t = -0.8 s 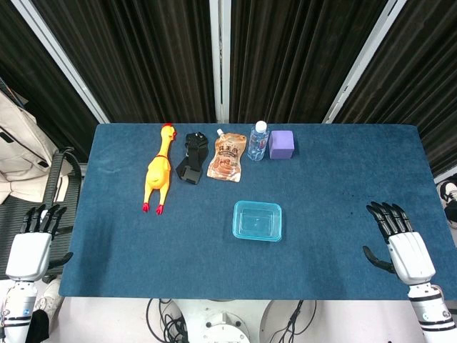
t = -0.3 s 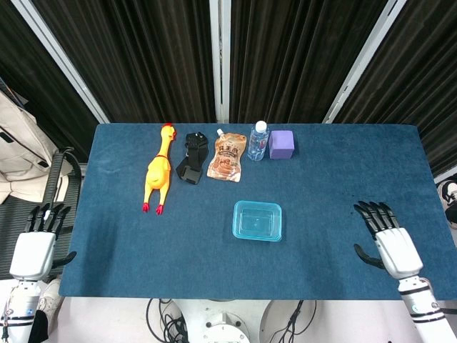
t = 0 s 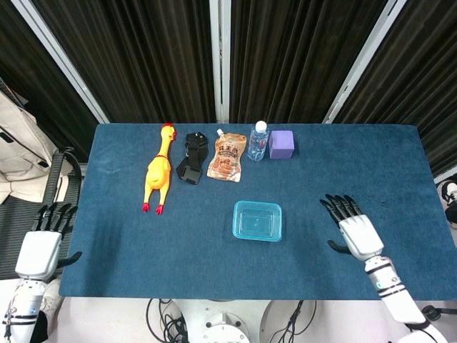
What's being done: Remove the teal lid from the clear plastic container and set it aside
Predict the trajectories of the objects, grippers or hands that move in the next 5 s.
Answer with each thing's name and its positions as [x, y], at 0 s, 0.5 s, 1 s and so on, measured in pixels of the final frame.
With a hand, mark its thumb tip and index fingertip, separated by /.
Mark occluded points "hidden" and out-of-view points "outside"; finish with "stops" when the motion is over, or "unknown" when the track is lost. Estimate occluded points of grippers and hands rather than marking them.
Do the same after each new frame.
teal plastic lid: [257, 221] [246, 220] [237, 219] [236, 219] [236, 219] [238, 219] [240, 220] stops
clear plastic container: [257, 222] [246, 221] [237, 221] stops
left robot hand: [81, 252]/[77, 207] [97, 251]/[99, 206] [145, 247]/[162, 206] [195, 244]/[220, 204] [215, 240]/[239, 200] [223, 238]/[242, 199] [227, 238]/[245, 200] stops
right robot hand: [328, 242]/[320, 200] [276, 230]/[259, 190] [275, 225]/[259, 185] [318, 227]/[312, 183] [323, 232]/[318, 188] [297, 241]/[285, 200] [269, 241]/[253, 207] [256, 243]/[238, 212] [254, 242]/[237, 210] [254, 237]/[238, 211] [254, 234]/[245, 221]

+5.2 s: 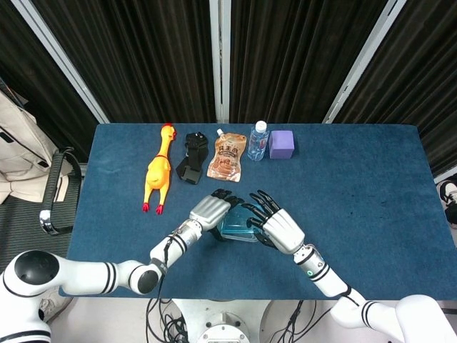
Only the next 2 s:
teal plastic lid: [241, 217] [241, 213] [269, 196] [305, 179] [309, 196]
left robot hand: [226, 240]/[244, 202] [216, 235]/[234, 193] [193, 222]/[207, 177] [157, 209]/[163, 163] [126, 215]/[126, 168]
right robot hand: [254, 233]/[248, 225] [258, 228]/[253, 221] [285, 209]/[281, 202] [320, 191]/[319, 180] [323, 202]/[326, 159]

